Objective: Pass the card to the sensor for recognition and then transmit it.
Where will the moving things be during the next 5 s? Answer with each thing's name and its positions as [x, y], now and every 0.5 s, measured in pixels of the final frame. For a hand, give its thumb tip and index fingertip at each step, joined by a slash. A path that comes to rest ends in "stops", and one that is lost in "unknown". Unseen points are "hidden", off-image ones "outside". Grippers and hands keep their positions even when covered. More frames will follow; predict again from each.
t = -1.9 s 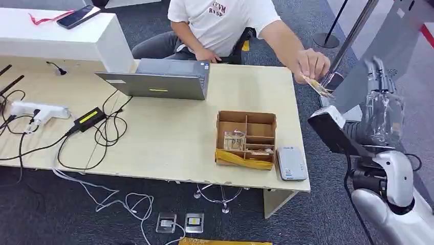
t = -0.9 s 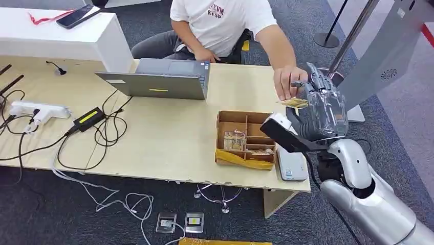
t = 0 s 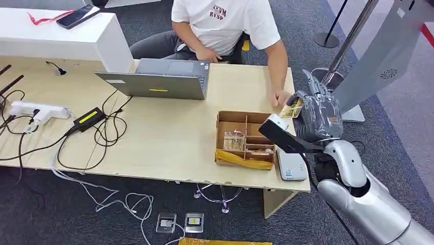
yellow patterned card: [292, 108] [299, 125] [304, 142] [301, 149] [298, 155] [297, 158] [302, 146] [311, 106] [292, 91] [258, 91] [230, 91]
robot hand: [294, 110]/[290, 102] [299, 128]/[295, 119] [304, 145]/[301, 137] [301, 151]/[298, 144] [298, 158]/[295, 151] [297, 161]/[294, 153] [303, 149]/[300, 141] [313, 109]/[309, 100] [295, 93]/[292, 83] [297, 98]/[299, 71] [293, 107]/[297, 67]
human hand on the right: [274, 104]/[281, 105] [274, 113]/[280, 115] [273, 113]/[278, 116] [272, 112]/[277, 116] [271, 112]/[276, 116] [270, 111]/[276, 116] [268, 110]/[273, 114] [269, 104]/[271, 108] [288, 90]/[287, 99] [259, 90]/[259, 97] [234, 91]/[234, 96]

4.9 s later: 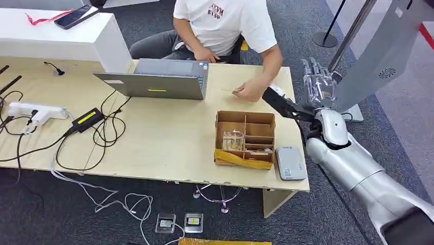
yellow patterned card: [231, 91] [225, 92] [222, 98] stops
robot hand: [298, 102]/[304, 61] [274, 131]/[273, 89] [259, 156]/[261, 111] [252, 158]/[257, 117] [251, 160]/[256, 121] [250, 163]/[255, 126] [252, 164]/[256, 128] [253, 167]/[258, 131] [254, 163]/[258, 135] [256, 154]/[259, 146] [259, 147]/[261, 139]
human hand on the right: [235, 91]/[236, 95] [230, 92]/[229, 101] [226, 97]/[223, 106] stops

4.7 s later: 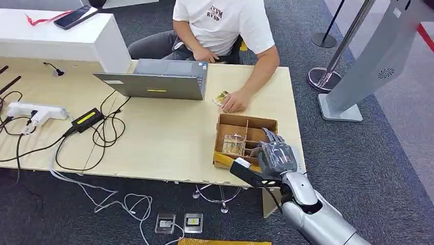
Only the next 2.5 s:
thin pale card: [257, 150] [260, 142] [266, 121] [273, 83] [269, 72] hidden
robot hand: [256, 153]/[258, 146] [262, 144]/[262, 135] [271, 121]/[270, 112] [279, 82]/[277, 73] [275, 70]/[273, 61] [282, 81]/[286, 55]
human hand on the right: [224, 99]/[222, 108] [224, 99]/[223, 109] [244, 93]/[242, 105] [274, 79]/[271, 95] [271, 72]/[269, 83] [274, 81]/[276, 89]

